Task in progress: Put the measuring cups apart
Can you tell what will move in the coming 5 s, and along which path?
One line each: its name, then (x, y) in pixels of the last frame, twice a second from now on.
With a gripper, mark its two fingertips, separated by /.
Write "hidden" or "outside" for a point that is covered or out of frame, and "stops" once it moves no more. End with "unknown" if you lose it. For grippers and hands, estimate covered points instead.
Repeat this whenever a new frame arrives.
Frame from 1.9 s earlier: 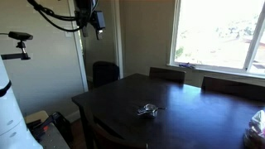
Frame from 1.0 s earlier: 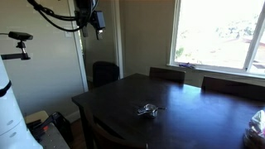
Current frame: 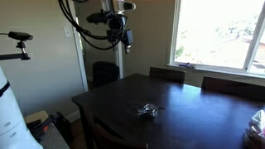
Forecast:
gripper: (128, 53)/(117, 51) (137, 63)/(126, 61) (139, 64)/(128, 62) (151, 75)/(140, 71) (155, 86)/(143, 81) (155, 86)/(144, 82) (154, 98)/(143, 93) (153, 103)/(142, 98) (153, 104)/(142, 99) (151, 108)/(140, 103) (149, 110)/(139, 105)

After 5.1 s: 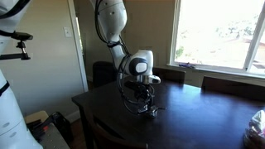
small metal measuring cup: (149, 108) (149, 108) (149, 108) (149, 108) (148, 109) (148, 108) (147, 105) (146, 100) (135, 98) (132, 102) (130, 106)
gripper: (149, 111)/(139, 105) (148, 115)/(139, 109) (149, 116)/(139, 110) (148, 115)/(139, 109) (147, 112)/(142, 109) (146, 111)/(143, 109) (147, 110)/(143, 108) (145, 102)/(142, 100) (134, 100)/(131, 99) (131, 104)/(127, 103) (133, 106)/(127, 104)

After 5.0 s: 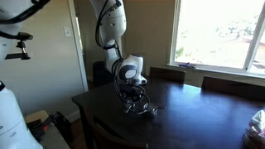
gripper: (133, 106)/(127, 104) (138, 99)/(127, 96) (147, 94)/(134, 91) (157, 98)/(143, 97) (161, 107)/(147, 106) (162, 111)/(148, 110) (160, 113)/(150, 112) (162, 110)/(150, 110) (159, 111)/(149, 110) stops

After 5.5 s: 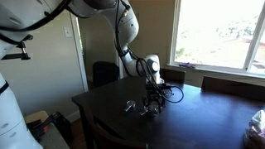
medium metal measuring cup: (152, 109) (153, 108) (154, 107) (155, 102) (156, 95) (159, 92) (163, 97) (168, 103) (171, 109) (171, 112) (171, 112)
small metal measuring cup: (153, 108) (154, 107) (155, 105) (156, 101) (157, 94) (160, 91) (165, 96) (169, 103) (172, 109) (173, 111) (173, 111)
gripper: (160, 112)/(150, 113) (158, 114)/(153, 114) (158, 112)/(153, 113) (159, 106)/(154, 107) (159, 99)/(154, 100) (161, 95)/(156, 95) (165, 100)/(161, 99) (167, 108)/(163, 106) (169, 117)/(165, 114) (170, 118)/(165, 115) (174, 110)/(163, 105)

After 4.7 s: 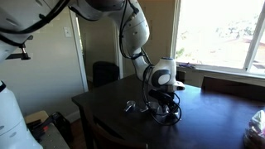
small metal measuring cup: (173, 111) (173, 111) (173, 111) (173, 111) (173, 111) (173, 111) (173, 111) (173, 112) (173, 111) (172, 108) (171, 103)
gripper: (172, 116)/(165, 112) (176, 106)/(163, 101) (180, 103)/(166, 99) (185, 108)/(170, 105) (187, 114)/(172, 111) (189, 114)/(173, 113) (187, 116)/(172, 115) (185, 118)/(173, 118) (180, 118)/(176, 118) (178, 116)/(177, 116) (178, 109)/(177, 109)

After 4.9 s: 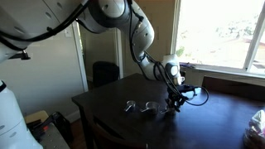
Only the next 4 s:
small metal measuring cup: (172, 105) (167, 97) (152, 93) (144, 91) (140, 93) (141, 98) (142, 100) stops
gripper: (178, 112)/(177, 112) (173, 103)/(172, 103) (158, 98)/(157, 99) (148, 97)/(147, 97) (147, 95)/(146, 96) (143, 103)/(142, 103) (144, 103)/(144, 103) (148, 100)/(144, 102) (151, 97)/(142, 101)

